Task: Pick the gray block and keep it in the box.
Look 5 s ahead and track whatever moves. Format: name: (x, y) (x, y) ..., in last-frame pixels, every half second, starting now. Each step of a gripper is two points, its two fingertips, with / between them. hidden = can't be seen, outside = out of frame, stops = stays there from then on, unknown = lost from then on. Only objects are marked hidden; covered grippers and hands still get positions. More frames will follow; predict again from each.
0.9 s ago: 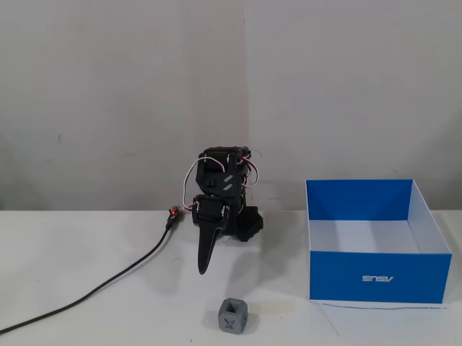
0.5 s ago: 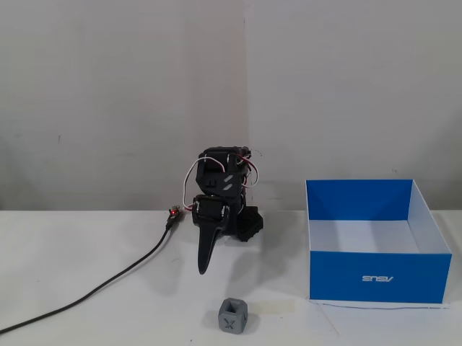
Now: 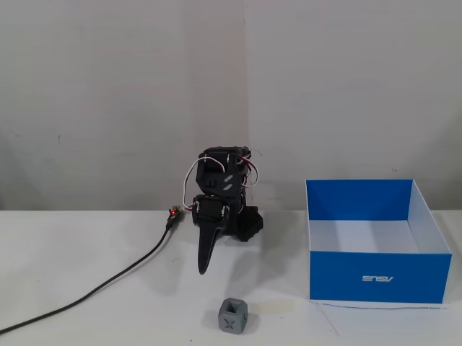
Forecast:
gray block: (233, 316) (233, 316) (233, 316) (233, 316) (233, 316) (233, 316) (233, 316) (233, 315) (235, 309) (248, 293) (306, 236)
black robot gripper: (202, 273)/(204, 271) (202, 273)/(204, 271) (206, 268)/(208, 266) (210, 263)/(212, 261) (214, 264)/(216, 262) (226, 278)/(230, 274) (227, 301)/(238, 288) (222, 321)/(235, 304) (225, 320)/(236, 303) (240, 307)/(247, 292) (306, 249)/(300, 240)

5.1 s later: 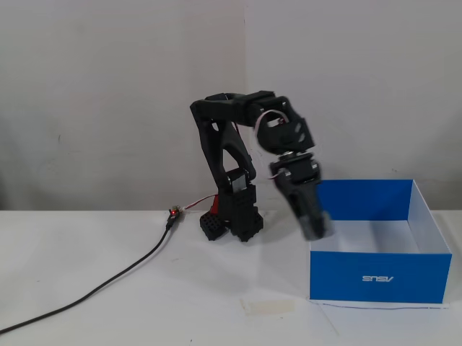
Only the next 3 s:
black robot gripper: (320, 238)/(310, 230) (343, 226)/(331, 223) (367, 215)/(351, 216) (291, 241)/(287, 241) (214, 271)/(215, 268) (205, 275)/(207, 273) (204, 275)/(206, 272)

